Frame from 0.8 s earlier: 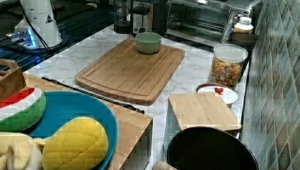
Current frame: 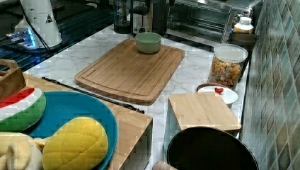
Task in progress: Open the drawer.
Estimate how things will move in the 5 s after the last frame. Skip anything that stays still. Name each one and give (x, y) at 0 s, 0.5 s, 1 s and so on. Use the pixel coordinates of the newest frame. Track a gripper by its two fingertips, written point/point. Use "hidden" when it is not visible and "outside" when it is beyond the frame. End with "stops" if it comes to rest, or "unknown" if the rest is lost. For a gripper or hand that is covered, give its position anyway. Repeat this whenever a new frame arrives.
wooden drawer with black handle: (63, 126) (63, 126) (63, 126) (63, 126) (63, 126) (63, 126) (63, 126) (63, 126) (74, 115) (88, 102) (101, 89)
black robot gripper: outside outside (117, 52)/(136, 46) (111, 62)/(130, 55) (100, 80)/(120, 71) (92, 94)/(112, 84) (87, 99)/(109, 91) (83, 104)/(106, 98) (94, 94)/(115, 90) (108, 81)/(126, 78) (122, 68)/(137, 66)

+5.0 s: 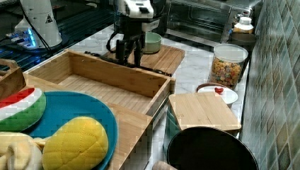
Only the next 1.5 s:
wooden drawer with black handle: (101, 89) (105, 86) (108, 82) (108, 82)
black robot gripper: (122, 68)/(137, 66) (125, 65)/(139, 63) (128, 62)/(141, 61) (128, 62)/(141, 61)

